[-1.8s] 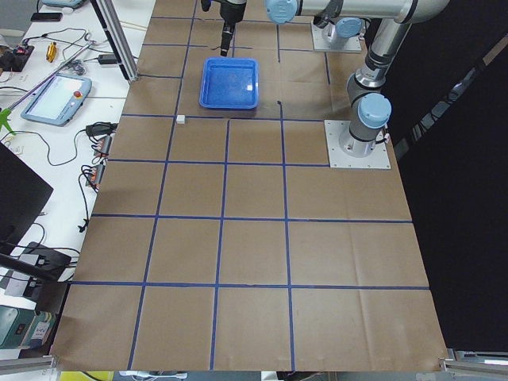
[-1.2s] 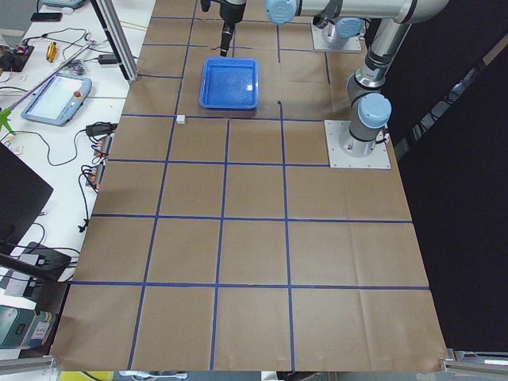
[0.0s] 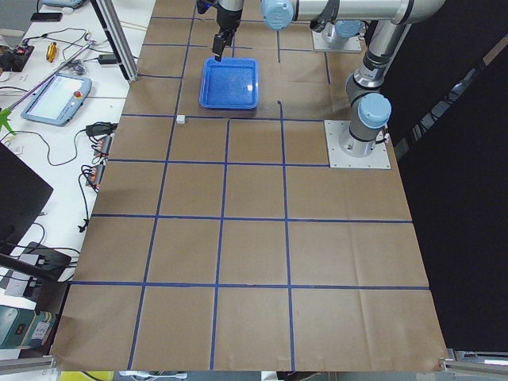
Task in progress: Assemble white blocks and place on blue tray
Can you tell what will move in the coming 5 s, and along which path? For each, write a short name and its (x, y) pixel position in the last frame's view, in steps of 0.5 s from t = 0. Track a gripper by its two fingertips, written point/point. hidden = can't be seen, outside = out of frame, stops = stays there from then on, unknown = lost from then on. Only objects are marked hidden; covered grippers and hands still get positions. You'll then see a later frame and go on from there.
small white block: (181, 119) (181, 119) (181, 119) (181, 119) (181, 119) (181, 119) (181, 119) (182, 114) (189, 101) (205, 87) (217, 85)
robot's left gripper: (219, 61)/(228, 46) (206, 76)/(225, 67) (192, 92)/(212, 86) (173, 98)/(195, 94) (170, 108)/(190, 110) (172, 116)/(190, 119) (174, 118)/(189, 120) (177, 119)/(185, 120) (187, 101)/(195, 102) (209, 83)/(217, 84) (220, 84)/(227, 85)
robot's right gripper: outside outside outside outside outside (244, 23)/(228, 23) (243, 32)/(227, 33) (240, 33)/(224, 33) (239, 35)/(223, 35) stops

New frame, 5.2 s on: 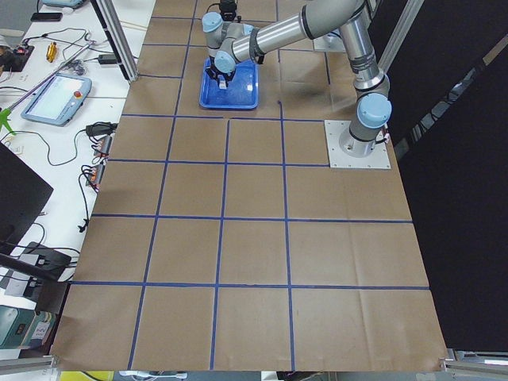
robot's left gripper: (221, 86)/(228, 87) (224, 88)/(233, 89) (222, 85)/(237, 84) (219, 79)/(235, 77) (218, 61)/(236, 58) (221, 49)/(238, 42) (221, 49)/(234, 37) (229, 53)/(237, 40) (228, 55)/(236, 42) stops
robot's right gripper: (235, 38)/(228, 38) (233, 36)/(227, 36) (227, 25)/(221, 25) (231, 21)/(225, 21) (234, 34)/(227, 33) (232, 53)/(225, 51) (233, 68)/(226, 66) (231, 75)/(224, 74) (230, 78)/(223, 77) stops

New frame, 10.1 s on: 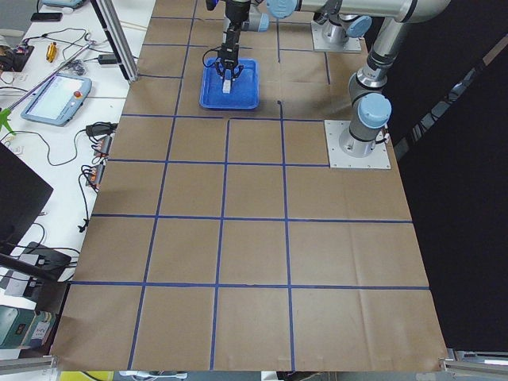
robot's right gripper: (232, 86)/(225, 85) (233, 87)/(226, 86) (233, 87)/(226, 86) (238, 86)/(221, 83) (237, 85)/(220, 82) (238, 78)/(221, 74) (240, 62)/(224, 59) (241, 39)/(227, 34) (240, 18)/(235, 9) outside outside

